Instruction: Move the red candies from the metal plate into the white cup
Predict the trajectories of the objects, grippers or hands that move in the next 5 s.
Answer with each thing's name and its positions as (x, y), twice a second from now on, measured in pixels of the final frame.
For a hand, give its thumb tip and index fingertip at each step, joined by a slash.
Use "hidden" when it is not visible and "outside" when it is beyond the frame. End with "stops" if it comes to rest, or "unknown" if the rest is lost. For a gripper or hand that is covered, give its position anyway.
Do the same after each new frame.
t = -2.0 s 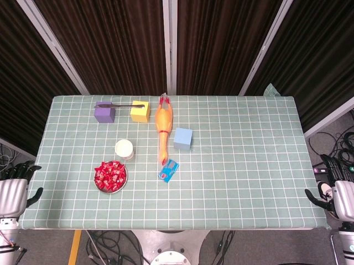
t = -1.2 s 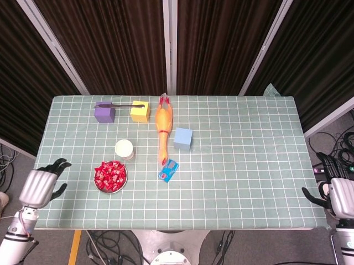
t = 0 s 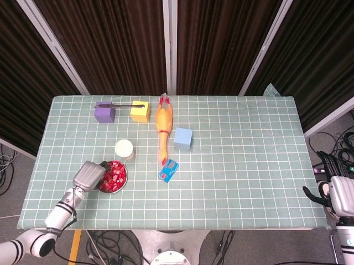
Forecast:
red wrapped candy: hidden (103, 175) (106, 168) (124, 151) stops
red wrapped candy: (107, 182) (107, 182) (107, 182) (107, 182) (107, 182) (107, 182) (107, 182) (109, 182) (110, 182) (114, 171) (124, 150)
left robot hand: (101, 183)/(109, 168) (101, 180)/(106, 169) (107, 172)/(111, 162) (123, 154)/(129, 146) (117, 154)/(126, 137) (107, 183)/(116, 167) (107, 187)/(114, 174) (107, 188)/(112, 177) (108, 187)/(112, 177) (113, 176)/(117, 166) (125, 153)/(128, 145)
right robot hand: (304, 187)/(318, 152) (304, 188)/(318, 152) (305, 188)/(319, 153) (313, 188)/(330, 154) (312, 187)/(329, 152) (307, 187)/(322, 152) (308, 188)/(323, 152) (308, 187)/(323, 152) (308, 187)/(322, 152) (309, 187)/(324, 152) (311, 187)/(327, 152)

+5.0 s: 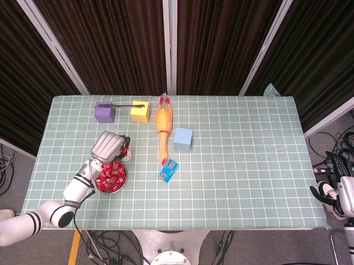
red wrapped candy: (99, 175) (99, 175) (99, 175) (99, 175) (99, 175) (101, 174) (105, 171) (112, 155) (122, 150) (123, 156) (123, 156)
left robot hand: (125, 153)/(128, 145) (121, 150)/(127, 140) (96, 165)/(102, 151) (96, 180)/(102, 165) (97, 180)/(102, 167) (99, 179)/(103, 168) (103, 174)/(107, 166) (112, 157)/(115, 149) (121, 151)/(125, 144) (116, 155)/(123, 141) (108, 180)/(116, 166)

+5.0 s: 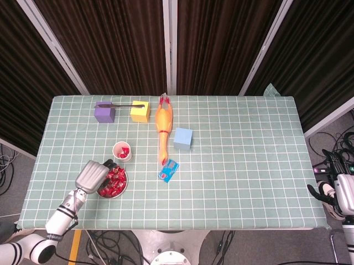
red wrapped candy: (110, 177) (110, 177) (110, 177) (111, 178) (111, 174) (116, 154) (120, 150) (123, 152) stops
left robot hand: (108, 180)/(116, 166) (109, 184)/(115, 171) (108, 184)/(114, 172) (108, 184)/(113, 174) (109, 178)/(113, 169) (115, 158)/(118, 149) (116, 153)/(121, 143) (111, 160)/(118, 145) (103, 181)/(111, 168) (101, 185)/(106, 172) (102, 185)/(108, 174)

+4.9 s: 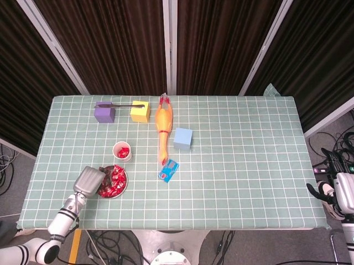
left robot hand: (102, 185)/(107, 173) (103, 185)/(108, 176) (103, 185)/(108, 177) (104, 185)/(108, 177) (108, 170)/(112, 161) (117, 157)/(120, 148) (117, 155)/(124, 140) (102, 169)/(107, 156) (103, 177)/(108, 164) (104, 178)/(110, 166) (106, 179)/(111, 166)

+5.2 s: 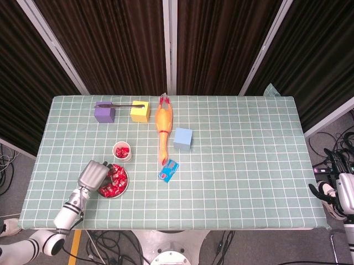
red wrapped candy: (109, 173) hidden (110, 173) (122, 149) stops
left robot hand: (106, 179)/(112, 167) (107, 181)/(112, 169) (107, 178)/(111, 168) (120, 153)/(124, 145) (122, 152)/(129, 140) (111, 166)/(114, 155) (113, 183)/(120, 169) (116, 182)/(123, 169) (114, 182)/(122, 171) (115, 181)/(121, 172) (114, 181)/(118, 173)

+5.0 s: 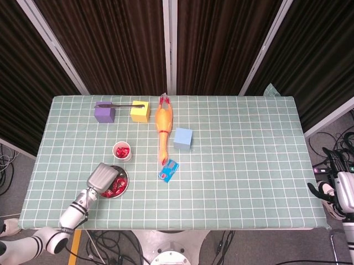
red wrapped candy: hidden hidden (119, 163) (122, 152) stops
left robot hand: (114, 181)/(118, 173) (112, 179)/(117, 171) (115, 165)/(119, 157) (116, 154)/(121, 144) (108, 162)/(115, 147) (106, 179)/(112, 165) (107, 184)/(113, 171) (108, 184)/(113, 173) (109, 184)/(113, 175) stops

